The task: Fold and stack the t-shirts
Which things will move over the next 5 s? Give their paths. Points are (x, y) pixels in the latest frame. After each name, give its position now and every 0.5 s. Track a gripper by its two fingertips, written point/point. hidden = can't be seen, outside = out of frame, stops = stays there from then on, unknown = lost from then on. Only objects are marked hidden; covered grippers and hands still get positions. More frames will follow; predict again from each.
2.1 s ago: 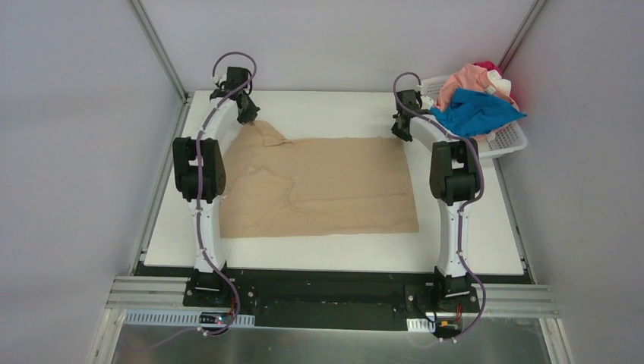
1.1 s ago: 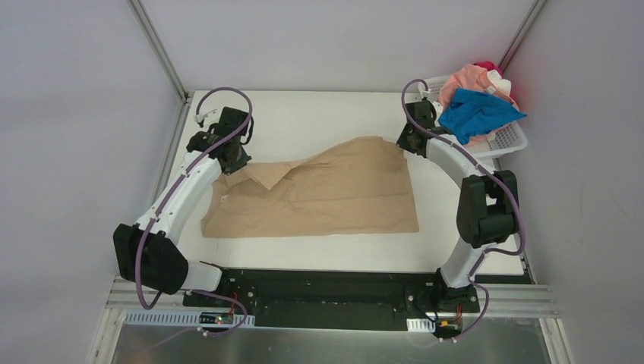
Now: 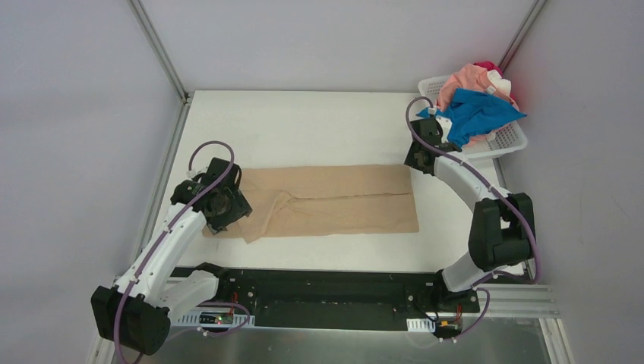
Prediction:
tan t-shirt: (312, 201) (312, 199) (312, 196) (324, 179) (322, 180) (320, 178) (320, 177) (320, 177) (320, 179) (321, 176) (322, 159)
robot's left gripper: (226, 226)/(245, 215) (227, 205)/(255, 188) (238, 196)/(260, 179) (289, 115)/(304, 99) (332, 106)/(344, 91) (306, 74)/(327, 63) (267, 168)/(291, 157) (268, 248)/(289, 237) (283, 248)/(283, 248) (288, 248)/(289, 248) (297, 184)/(297, 184)
robot's right gripper: (414, 162)/(426, 166) (361, 165)/(386, 172) (354, 177)/(379, 183) (338, 216)/(363, 215) (301, 232)/(324, 227) (321, 218)/(346, 215) (341, 243)/(365, 245) (341, 265)/(360, 263) (346, 262)/(346, 262) (348, 261)/(348, 261) (344, 196)/(344, 196)

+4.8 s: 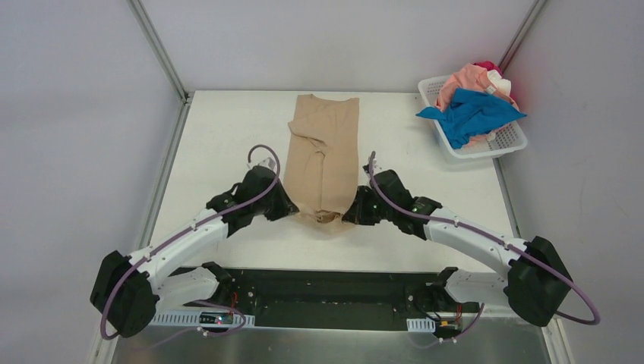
tan t-shirt: (323, 163) (321, 152) (321, 150) (321, 149) (321, 149) (321, 148) (322, 148) (318, 153) (317, 177) (316, 191) (317, 191)
robot's left gripper: (296, 209)/(297, 208) (294, 160)/(295, 160) (295, 150)/(296, 150) (295, 152)/(302, 148) (278, 146)/(301, 134) (271, 183)/(292, 173) (282, 188)/(286, 186) (283, 191)/(284, 191) (270, 195)/(271, 195) (268, 183)/(269, 183) (285, 157)/(286, 157)
robot's right gripper: (344, 218)/(344, 218) (344, 168)/(344, 168) (347, 158)/(347, 158) (349, 156)/(352, 157) (345, 152)/(369, 161) (345, 185)/(366, 198) (345, 193)/(356, 202) (347, 202)/(347, 202) (347, 221)/(347, 221) (354, 210)/(354, 210) (359, 187)/(359, 187)

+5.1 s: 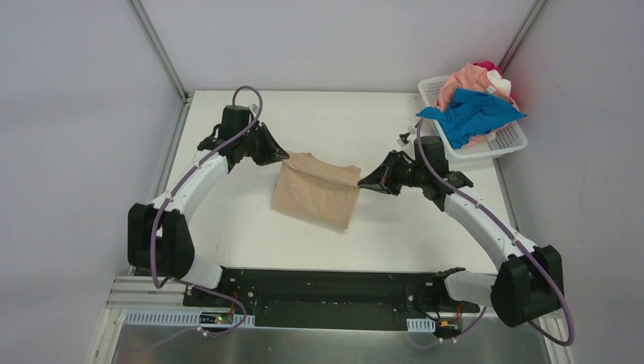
tan t-shirt: (317, 190) (314, 183) (313, 179) (314, 178) (314, 176) (315, 169) (314, 168) (313, 167) (305, 165) (268, 152) (229, 137)
robot's left gripper: (286, 155)/(287, 154) (292, 143)/(293, 142) (278, 148)/(296, 132) (293, 139)/(314, 128) (295, 148)/(316, 136) (286, 149)/(306, 135) (266, 149)/(289, 135) (270, 174)/(289, 164) (279, 167)/(280, 166) (230, 153)/(232, 153) (194, 138)/(196, 137)
robot's right gripper: (359, 184)/(360, 184) (358, 165)/(358, 165) (354, 154)/(362, 163) (348, 148)/(364, 164) (332, 144)/(347, 159) (331, 134)/(346, 150) (357, 135)/(377, 150) (377, 157)/(398, 173) (384, 155)/(406, 171) (391, 156)/(416, 169) (400, 164)/(426, 176)

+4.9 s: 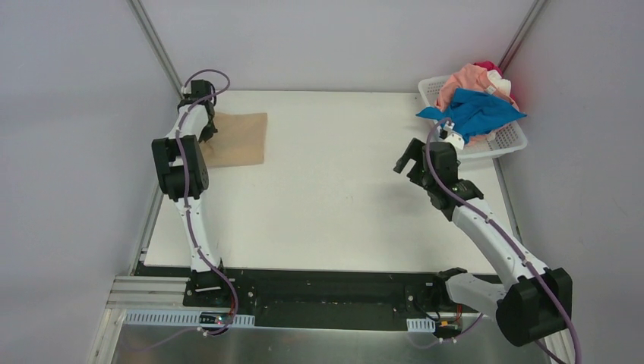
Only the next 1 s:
tan t-shirt: (231, 140) (220, 127) (222, 126)
robot's left gripper: (200, 140)/(201, 140) (188, 125)/(189, 124) (176, 128)/(197, 120)

